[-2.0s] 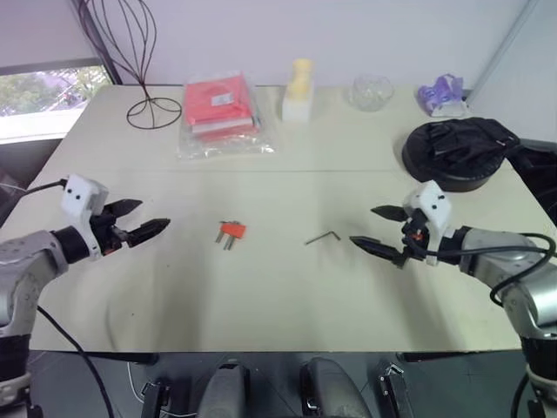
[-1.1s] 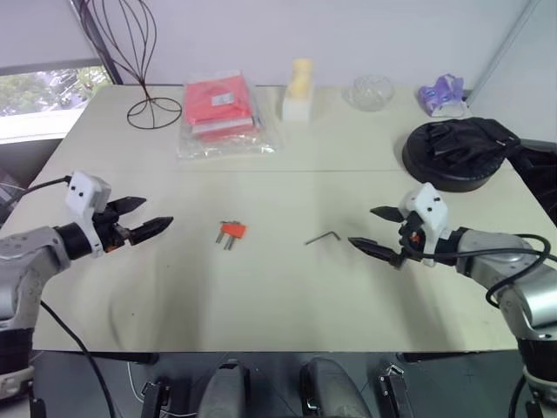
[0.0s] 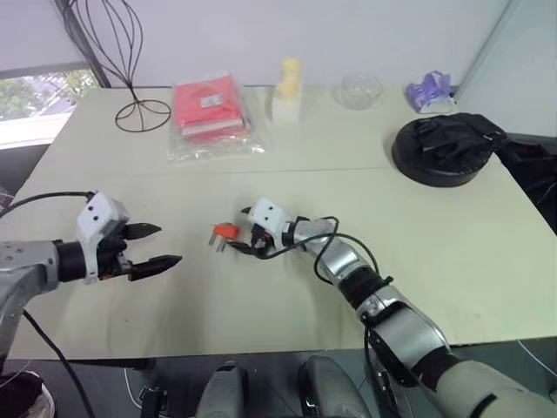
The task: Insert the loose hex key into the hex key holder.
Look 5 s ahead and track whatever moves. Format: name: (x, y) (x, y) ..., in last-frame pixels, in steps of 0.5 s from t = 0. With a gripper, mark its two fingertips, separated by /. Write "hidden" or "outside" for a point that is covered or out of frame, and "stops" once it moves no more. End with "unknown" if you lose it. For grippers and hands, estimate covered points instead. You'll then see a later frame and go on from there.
orange hex key holder: (225, 233) (218, 237) (232, 175) (250, 171) (254, 164) (253, 152) (256, 150) (256, 152) (255, 153) (240, 165) (242, 185)
left gripper: (162, 229)/(183, 258) (159, 229)/(184, 257) (169, 184)/(193, 206) (229, 156)/(245, 174) (249, 150)/(262, 163) (258, 148)/(268, 156) (263, 148)/(274, 153) (263, 149)/(276, 154) (262, 151)/(274, 154) (248, 163)/(258, 167) (250, 183)/(259, 187)
right gripper: (240, 211)/(226, 242) (225, 230)/(221, 243) (243, 178)/(236, 166) (262, 176)/(252, 160) (266, 169)/(257, 152) (266, 159)/(259, 139) (268, 157)/(263, 136) (268, 160)/(263, 138) (276, 162)/(271, 151) (303, 171)/(292, 211) (309, 231)/(285, 249)

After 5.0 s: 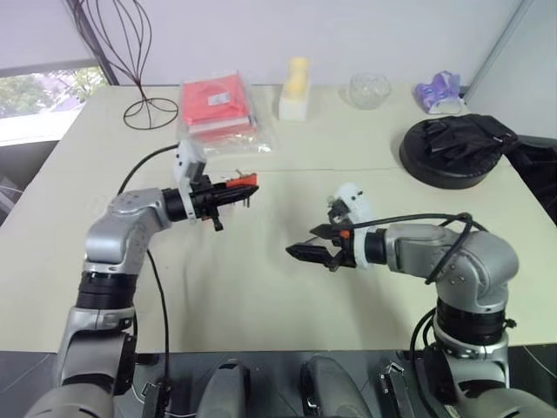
orange hex key holder: (242, 185) (243, 187) (247, 195) (251, 195) (253, 196) (252, 197) (255, 198) (256, 199) (258, 200) (262, 201) (263, 202)
metal hex key: (320, 236) (318, 236) hidden hidden hidden (336, 236) (348, 277) (343, 261) (339, 252) stops
left gripper: (250, 183)/(259, 187) (251, 184)/(259, 188) (255, 192)/(264, 196) (259, 192)/(268, 196) (261, 193)/(269, 197) (260, 194)/(268, 198) (263, 195)/(272, 199) (263, 196)/(272, 201) (266, 198)/(275, 202) (269, 198)/(278, 202) (270, 199)/(279, 203)
right gripper: (309, 231)/(285, 249) (301, 243)/(288, 250) (306, 232)/(298, 232) (323, 223)/(315, 223) (329, 223)/(320, 226) (341, 234)/(336, 238) (350, 273)/(346, 279) (332, 217)/(330, 249) (327, 193)/(314, 227) (336, 235)/(310, 245) (336, 251)/(312, 255)

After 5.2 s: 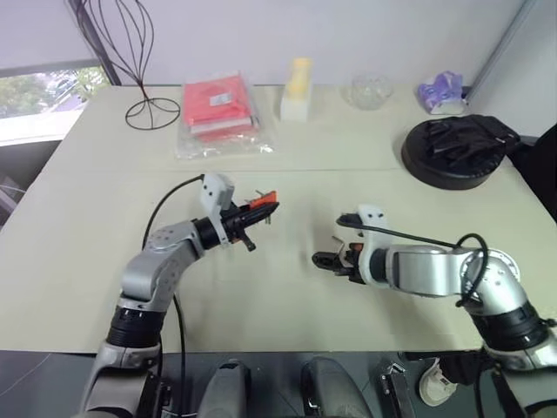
orange hex key holder: (264, 202) (265, 203) (265, 204) (265, 205) (259, 197) (257, 174) (261, 146) (262, 142) (263, 143) (265, 145) (265, 148)
metal hex key: (336, 252) (331, 251) (328, 249) (325, 248) (324, 178) (309, 111) (285, 91) (281, 97) (282, 104) (281, 112) (280, 123)
left gripper: (271, 199)/(279, 204) (272, 199)/(280, 203) (272, 200)/(281, 204) (272, 200)/(281, 205) (266, 193)/(275, 197) (264, 172)/(274, 176) (269, 145)/(280, 149) (270, 140)/(282, 145) (271, 141)/(283, 145) (272, 144)/(284, 148) (272, 146)/(283, 151)
right gripper: (335, 254)/(312, 258) (331, 248)/(316, 251) (330, 244)/(320, 246) (330, 240)/(324, 241) (329, 167)/(324, 167) (314, 91)/(309, 92) (288, 61)/(283, 65) (284, 66)/(279, 70) (286, 73)/(281, 78) (292, 77)/(280, 86) (300, 80)/(277, 96)

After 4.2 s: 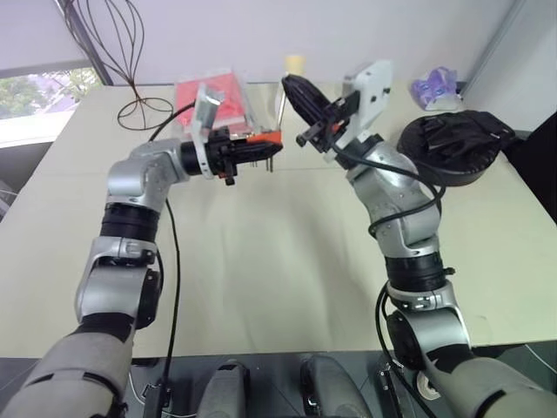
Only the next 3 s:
orange hex key holder: (265, 144) (265, 146) (265, 149) (265, 152) (261, 151) (253, 197) (247, 225)
metal hex key: (282, 106) (281, 117) (279, 127) (278, 138) (273, 157) (262, 198) (255, 221)
left gripper: (272, 142)/(284, 146) (272, 145)/(283, 149) (272, 148)/(283, 152) (272, 151)/(283, 155) (268, 150)/(278, 154) (252, 188)/(262, 192) (238, 214)/(249, 215)
right gripper: (287, 76)/(282, 80) (295, 79)/(279, 90) (303, 81)/(276, 99) (302, 96)/(268, 123) (308, 137)/(281, 169) (314, 143)/(286, 173) (317, 147)/(289, 176)

